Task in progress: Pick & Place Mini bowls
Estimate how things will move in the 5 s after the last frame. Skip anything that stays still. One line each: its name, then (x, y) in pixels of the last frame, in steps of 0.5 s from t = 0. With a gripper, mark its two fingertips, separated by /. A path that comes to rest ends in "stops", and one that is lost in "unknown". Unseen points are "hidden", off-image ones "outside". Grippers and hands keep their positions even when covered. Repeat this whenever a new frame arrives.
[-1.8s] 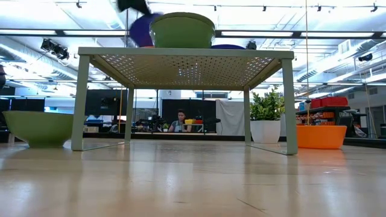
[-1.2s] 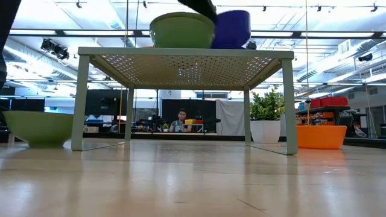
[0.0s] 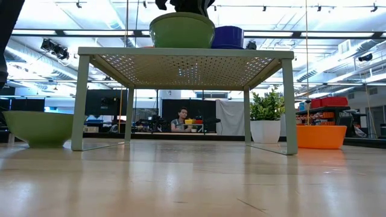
dark blue bowl: (223, 41) (225, 43) (226, 52) stops
green bowl: (43, 128) (43, 128) (43, 128) (43, 128) (43, 128) (43, 128) (43, 128) (45, 128) (49, 129) (44, 112) (67, 45)
robot's left gripper: (209, 32)/(208, 32) (209, 31)/(208, 31) (213, 20)/(207, 20) outside (91, 26)/(89, 25) (52, 96)/(49, 95) (44, 101)/(21, 97) (31, 125)/(16, 126) (31, 125)/(24, 126) (35, 103)/(34, 103) (58, 36)/(57, 35)

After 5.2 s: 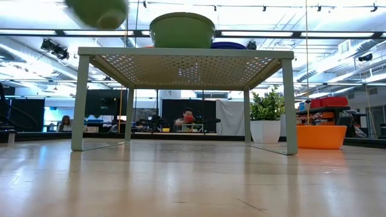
green bowl: (96, 7) (156, 0) (179, 11) (179, 11) (179, 17) (180, 20) (176, 19) (175, 19) (174, 21) (175, 25) (175, 25)
green bowl: (182, 33) (182, 33) (182, 33) (182, 33) (180, 33) (179, 33) (174, 33) stops
robot's left gripper: outside outside (162, 5)/(161, 6) (160, 9)/(158, 9) (161, 12)/(159, 12) (168, 14)/(162, 14) (167, 9)/(156, 9) (167, 11)/(155, 10) outside (147, 4)/(145, 4) outside

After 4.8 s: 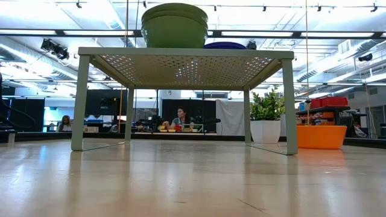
green bowl: (175, 25) (176, 25) (181, 24) (187, 23) (183, 24) stops
green bowl: (174, 33) (175, 33) (181, 33) stops
orange bowl: (318, 137) (318, 137) (318, 137) (318, 137) (318, 137) (318, 137) (318, 137) (320, 135) (300, 114) (244, 70) (189, 26)
robot's left gripper: outside (116, 32)/(115, 32) (147, 35)/(146, 35) (149, 32)/(149, 32) (134, 33)/(133, 33) (94, 23)/(94, 23) (77, 27)/(76, 27) (75, 24)/(74, 24) (73, 12)/(64, 7) outside outside
robot's right gripper: outside outside outside outside outside (332, 68)/(332, 68) (314, 122)/(312, 121) (314, 132)/(311, 131) (347, 98)/(346, 99) outside outside

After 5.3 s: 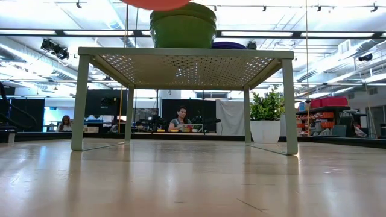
orange bowl: (156, 0) (135, 0) hidden hidden (105, 5) (139, 17) (153, 34) (155, 44) stops
robot's left gripper: outside outside outside outside outside (137, 13)/(136, 13) (152, 19)/(152, 19) (151, 41)/(151, 41) (153, 39)/(152, 39) (154, 41)/(151, 37) (146, 23)/(142, 19)

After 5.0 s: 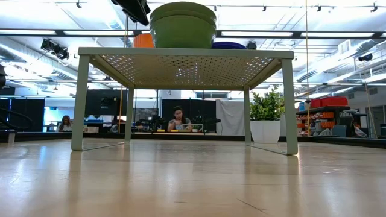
orange bowl: (153, 46) (154, 46) (155, 52) (155, 55) stops
robot's left gripper: (146, 23)/(142, 19) (151, 31)/(150, 31) (150, 25)/(150, 25) (152, 36)/(152, 36) (123, 3)/(123, 3) (97, 19)/(97, 18) stops
robot's right gripper: outside outside outside outside outside outside outside outside (328, 7)/(328, 7) (323, 30)/(323, 30) (320, 40)/(320, 40)

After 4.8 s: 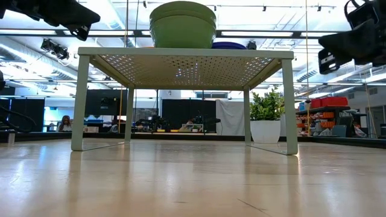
robot's left gripper: (98, 19)/(97, 18) (97, 19)/(97, 19) (97, 19)/(97, 19) (97, 19)/(97, 19) (97, 20)/(97, 20) outside (85, 4)/(85, 3) (88, 24)/(88, 24) (93, 53)/(92, 52) (94, 52)/(93, 51) (93, 46)/(92, 45)
robot's right gripper: (320, 40)/(320, 40) (309, 51)/(309, 51) (309, 54)/(308, 55) (309, 54)/(308, 54) (309, 47)/(308, 47) (308, 47)/(307, 48) (308, 47)/(307, 48) stops

